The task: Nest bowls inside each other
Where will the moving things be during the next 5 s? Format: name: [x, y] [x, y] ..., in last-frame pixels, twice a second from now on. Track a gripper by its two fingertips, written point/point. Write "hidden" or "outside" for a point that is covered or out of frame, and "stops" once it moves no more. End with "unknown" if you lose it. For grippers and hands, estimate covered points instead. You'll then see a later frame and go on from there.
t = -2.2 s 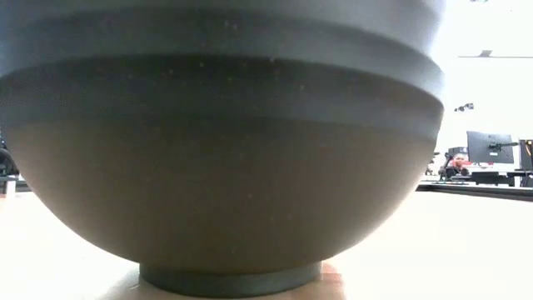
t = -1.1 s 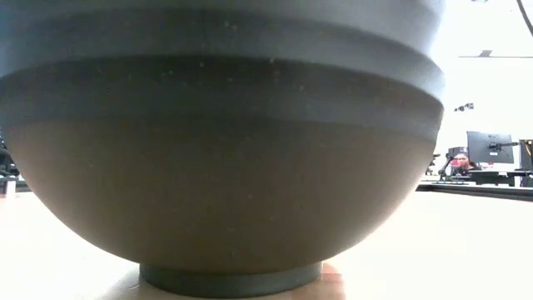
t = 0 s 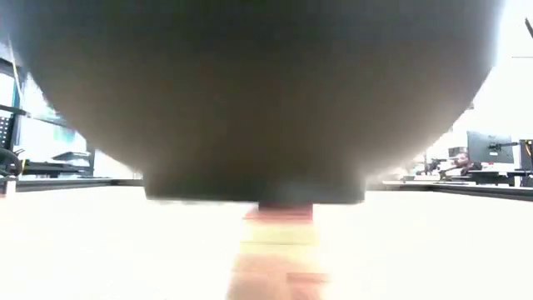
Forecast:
black ribbed bowl: [254, 67] [324, 1] [326, 2] [310, 8] [299, 20] [292, 31] [288, 33] [300, 28] [279, 25] [273, 17] [272, 10]
stack of colored bowls: [287, 113] [287, 113] [287, 113] [287, 113] [287, 113] [287, 113] [284, 110] [296, 107] [275, 105] [267, 103] [267, 103]
right gripper: outside outside outside [344, 5]/[339, 3] [334, 22]/[329, 17] [329, 31]/[324, 26] [325, 35]/[320, 30] [335, 32]/[330, 27] [319, 33]/[314, 28] [308, 23]/[298, 14] [311, 7]/[300, 0]

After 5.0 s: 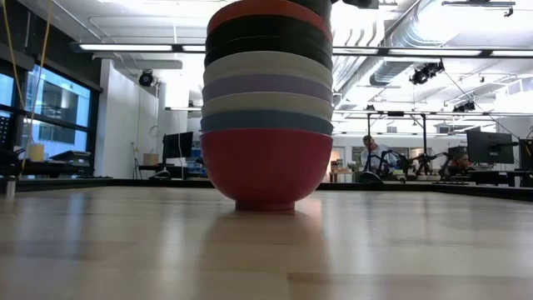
black ribbed bowl: [272, 10] [272, 12] [272, 18] [272, 17] [271, 22] stops
right gripper: [311, 7]/[300, 0] [306, 10]/[298, 3] [303, 22]/[297, 15] [301, 12]/[295, 5] [305, 27]/[298, 20] outside outside outside outside outside outside

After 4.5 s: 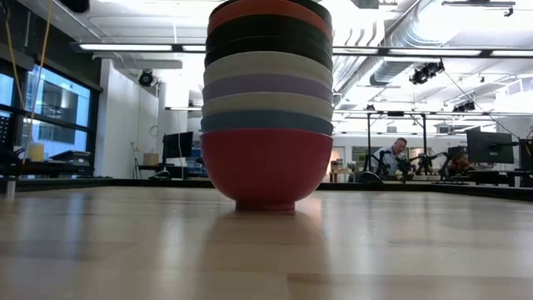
left gripper: outside outside outside outside outside [124, 6]/[98, 0] [137, 37]/[118, 21] [141, 58]/[123, 36] [133, 66]/[112, 48] [132, 70]/[116, 58] [132, 71]/[118, 58]

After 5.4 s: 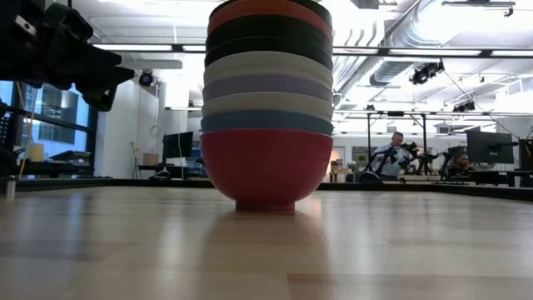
left gripper: [134, 73]/[122, 58] [138, 72]/[126, 59] [141, 74]/[132, 62] [140, 68]/[131, 56] [138, 55]/[127, 43] [136, 43]/[122, 31] [136, 44]/[122, 32] [136, 45]/[122, 34] [136, 48]/[122, 37] [136, 52]/[123, 40] [137, 54]/[123, 43]
right gripper: outside [421, 44]/[425, 40] [419, 59]/[422, 55] [417, 64]/[420, 60] [416, 55]/[420, 51] [416, 46]/[419, 42] [409, 70]/[412, 67] [413, 71]/[416, 67] [419, 44]/[423, 40] [427, 28]/[430, 24] [427, 37]/[431, 33]

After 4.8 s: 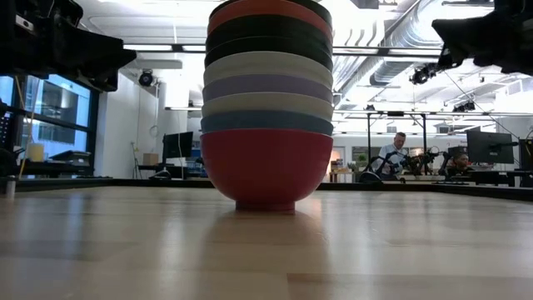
left gripper: [137, 54]/[123, 43] [137, 55]/[123, 43] [136, 56]/[123, 44] [136, 58]/[123, 46] [135, 48]/[121, 36] [134, 34]/[120, 21] stops
right gripper: [431, 25]/[435, 22] [421, 55]/[425, 49] [413, 80]/[417, 74] [412, 91]/[415, 87] [417, 75]/[420, 72] [424, 50]/[428, 46] [426, 56]/[430, 52] [428, 62]/[432, 59] stops

